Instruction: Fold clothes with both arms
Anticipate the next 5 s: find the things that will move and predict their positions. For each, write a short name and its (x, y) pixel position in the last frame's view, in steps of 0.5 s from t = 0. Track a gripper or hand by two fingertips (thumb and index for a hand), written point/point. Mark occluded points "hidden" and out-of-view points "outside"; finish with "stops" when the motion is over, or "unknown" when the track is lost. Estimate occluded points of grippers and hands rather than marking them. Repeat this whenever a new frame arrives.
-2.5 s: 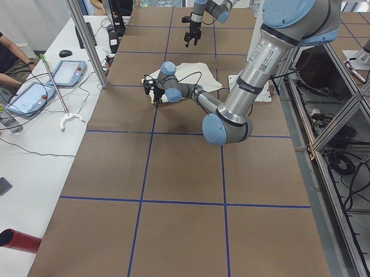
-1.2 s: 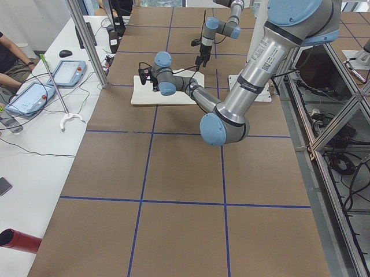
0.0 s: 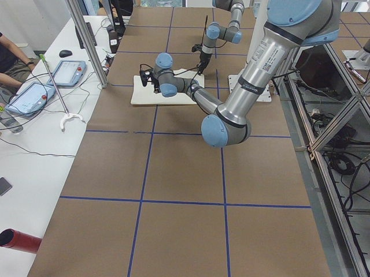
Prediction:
cream white shirt: (168, 88) (168, 88) (170, 88) (175, 85) (176, 85) (176, 85) (177, 85) (177, 84) (178, 84) (176, 85) (172, 86)
robot's left gripper: (155, 92)/(153, 85) (155, 93)/(153, 85) (161, 90)/(159, 83) (186, 91)/(183, 84) (207, 97)/(203, 91) (213, 102)/(208, 96) (215, 103)/(211, 98) (214, 100)/(214, 100) (217, 90)/(216, 90) (209, 74)/(209, 74) (179, 75)/(179, 75)
robot's right gripper: (199, 76)/(201, 75) (199, 75)/(199, 75) (201, 72)/(201, 72) (207, 70)/(207, 70) (208, 70)/(208, 70) (208, 70)/(208, 70) (208, 70)/(208, 70) (208, 70)/(208, 70) (208, 67)/(208, 67) (202, 56)/(202, 56) (176, 55)/(176, 55)

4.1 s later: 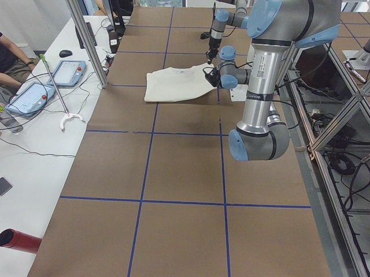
cream white shirt: (179, 84) (175, 85) (171, 86) (169, 86) (166, 85) stops
robot's left gripper: (218, 85)/(218, 85) (201, 73)/(201, 72) (174, 77)/(174, 77) (159, 87)/(159, 87) (153, 93)/(153, 93) (150, 94)/(150, 91) (161, 96)/(161, 96) (169, 96)/(169, 96) (178, 95)/(178, 95) (188, 97)/(188, 97) (189, 92)/(189, 92)
robot's right gripper: (209, 64)/(209, 64) (196, 55)/(196, 55) (171, 57)/(171, 57) (159, 65)/(159, 65) (156, 70)/(156, 70) stops

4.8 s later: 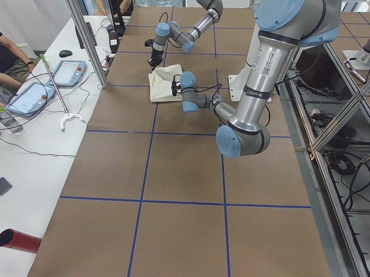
robot's left gripper: (190, 95)/(190, 95) (181, 90)/(181, 90) (170, 97)/(169, 93) (166, 99)/(166, 95) (164, 98)/(164, 95) (163, 97)/(163, 97) (161, 97)/(161, 97) (159, 98)/(159, 98) (160, 91)/(158, 83) (160, 91)/(158, 77) (155, 102)/(154, 88)
robot's right gripper: (153, 71)/(153, 71) (153, 71)/(153, 71) (153, 71)/(153, 71) (153, 70)/(153, 70) (153, 70)/(153, 70) (152, 70)/(152, 69) (152, 69)/(152, 69) (152, 69)/(152, 69) (149, 68)/(156, 65) (162, 66)/(169, 63) (168, 58)/(174, 54)

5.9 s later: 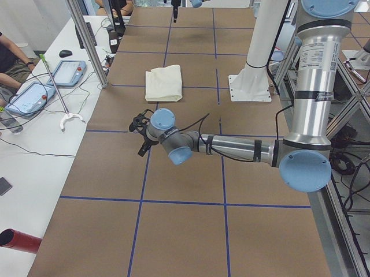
human hand on the left: (23, 85)/(25, 88) (23, 85)/(25, 88) (23, 85)/(25, 88) (24, 84)/(25, 87) (25, 82)/(26, 85) (26, 80)/(27, 83) (27, 77)/(28, 81) (28, 76)/(29, 79) (30, 73)/(31, 76) (36, 64)/(38, 66) (41, 54)/(44, 56)
human hand on the right: (31, 68)/(34, 70) (31, 68)/(34, 70) (31, 68)/(34, 70) (31, 68)/(34, 69) (32, 67)/(35, 69) (33, 67)/(36, 68) (39, 60)/(42, 62) (44, 55)/(47, 56) (46, 53)/(49, 55) (48, 51)/(50, 53) (49, 49)/(51, 51)
robot's left gripper: (142, 152)/(152, 138) (140, 177)/(151, 161) (154, 185)/(162, 167) (164, 190)/(171, 171) (162, 186)/(170, 168) (161, 183)/(170, 165) (162, 185)/(170, 166) stops
robot's right gripper: (175, 24)/(175, 19) (180, 13)/(179, 8) (183, 12)/(182, 7) (183, 12)/(182, 8) (183, 11)/(183, 7) stops

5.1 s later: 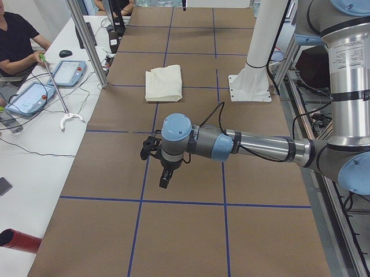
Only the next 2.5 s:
green-handled reacher stick: (60, 95) (46, 69) (32, 44) (35, 31) (51, 28) (67, 25)
human hand on the left: (42, 53)/(45, 54) (39, 50)/(43, 53) (35, 47)/(40, 51) stops

